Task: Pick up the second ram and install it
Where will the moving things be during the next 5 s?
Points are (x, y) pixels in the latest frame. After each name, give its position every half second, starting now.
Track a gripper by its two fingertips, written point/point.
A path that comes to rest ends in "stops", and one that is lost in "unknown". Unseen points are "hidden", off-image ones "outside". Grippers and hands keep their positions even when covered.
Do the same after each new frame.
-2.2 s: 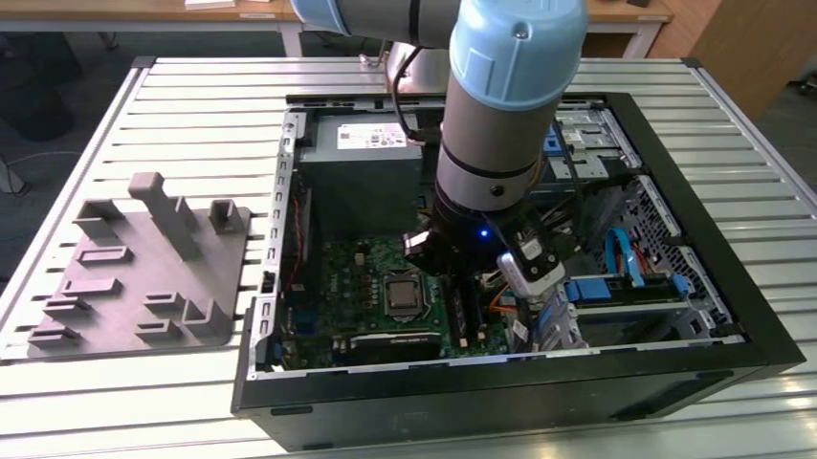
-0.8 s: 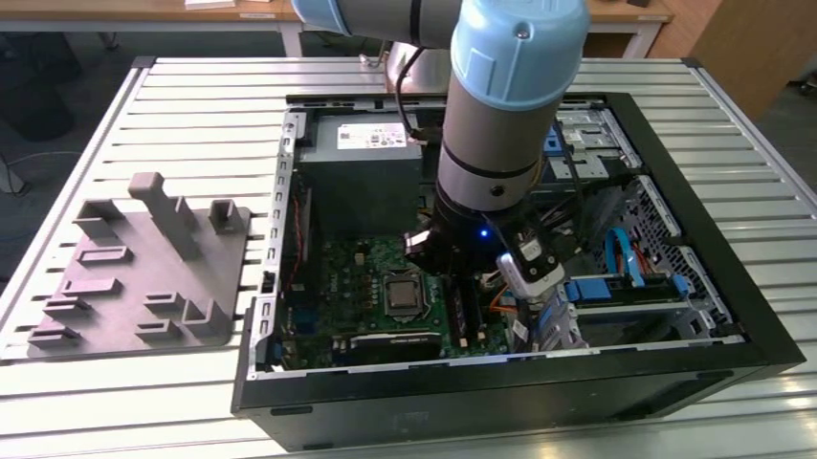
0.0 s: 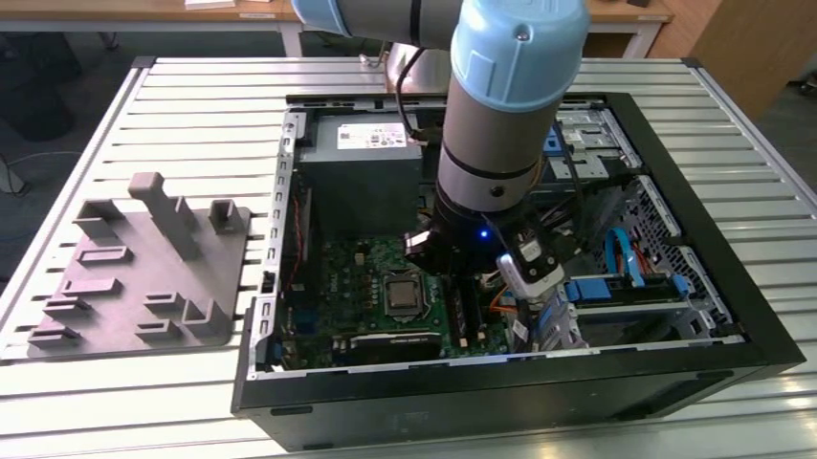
gripper: (465, 289)/(462, 289) (465, 289)/(462, 290) (465, 290)/(461, 290) (464, 291)/(461, 291) (464, 292)/(461, 292) (464, 292)/(461, 292) (470, 291)/(455, 292) (471, 289)/(456, 290) (472, 280)/(457, 282) (466, 272)/(463, 272) (462, 260)/(462, 260)

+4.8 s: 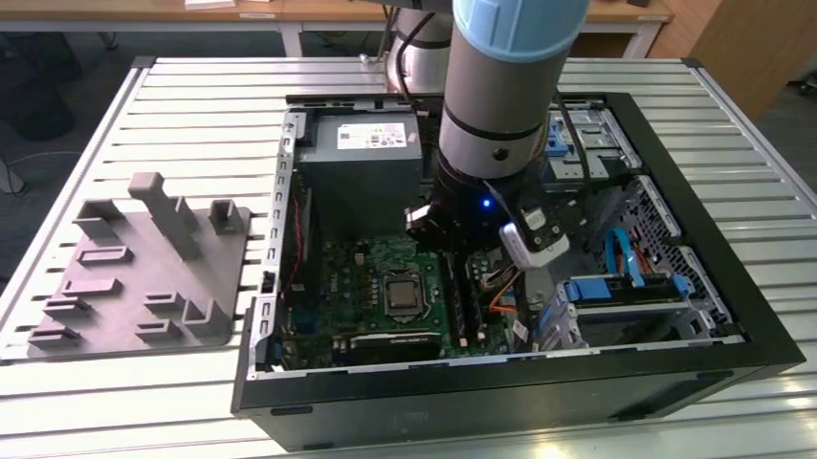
gripper: (463, 265)/(463, 265) (462, 257)/(461, 257) (462, 256)/(461, 256) (462, 256)/(461, 256) (462, 256)/(461, 256) (460, 255)/(460, 255) (457, 248)/(456, 248) stops

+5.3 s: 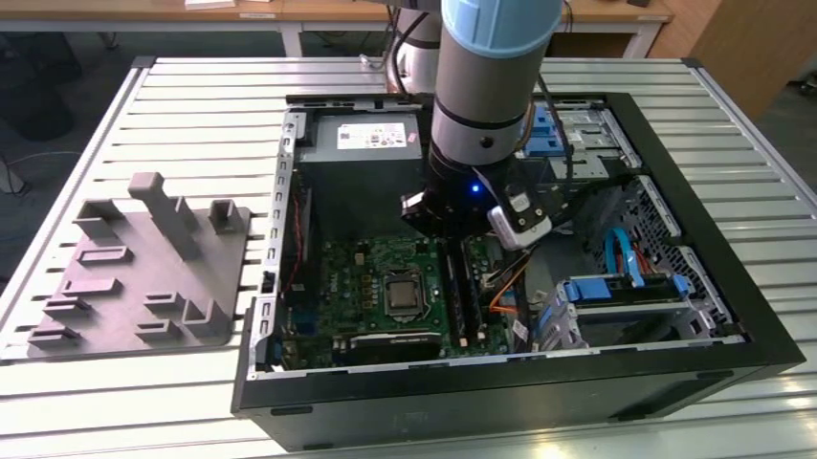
gripper: (458, 256)/(457, 256) (460, 270)/(460, 270) (462, 283)/(462, 283) (463, 290)/(463, 290) (465, 296)/(465, 296) (467, 309)/(467, 309) (468, 315)/(468, 315) (468, 318)/(468, 318) (469, 318)/(468, 318) (470, 313)/(469, 313) (467, 299)/(467, 299)

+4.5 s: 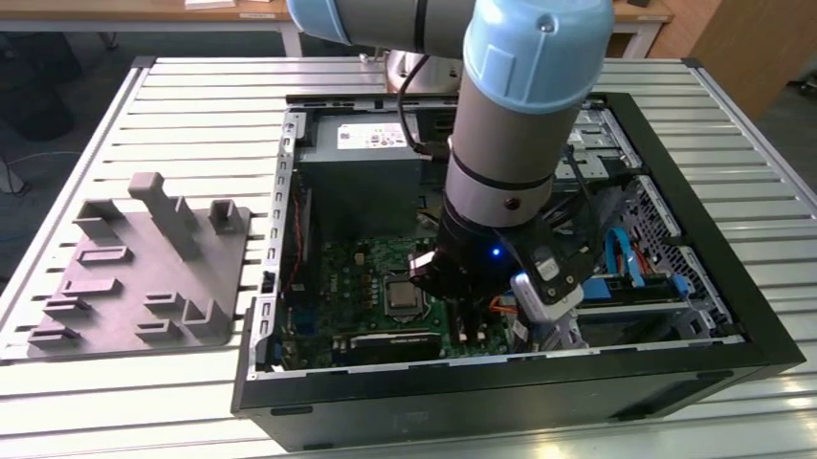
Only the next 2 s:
gripper: (470, 313)/(469, 313) (467, 299)/(467, 299) (465, 287)/(465, 287) (466, 280)/(466, 280) (467, 275)/(467, 275)

